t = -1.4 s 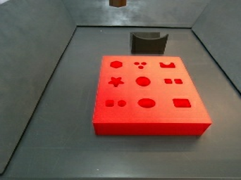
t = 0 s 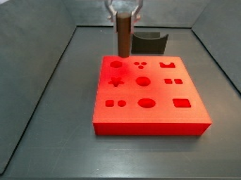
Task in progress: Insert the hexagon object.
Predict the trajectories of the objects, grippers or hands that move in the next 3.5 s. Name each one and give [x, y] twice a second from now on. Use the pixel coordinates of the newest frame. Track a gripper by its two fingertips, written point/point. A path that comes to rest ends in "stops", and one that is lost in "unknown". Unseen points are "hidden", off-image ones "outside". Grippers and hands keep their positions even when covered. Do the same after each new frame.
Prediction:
brown hexagonal peg: [124, 35] [119, 47] [114, 46] [116, 46] [111, 48] [108, 54] [107, 59] [105, 64]
red block with shaped holes: [147, 92] [147, 92] [147, 92] [147, 92] [145, 92] [143, 92] [140, 92] [140, 94]
gripper: [131, 32]/[116, 32] [127, 43]/[112, 43] [121, 42]/[106, 42] [123, 42]/[109, 43] [116, 45]/[102, 45] [116, 50]/[101, 51] [113, 56]/[99, 56] [112, 63]/[98, 63]

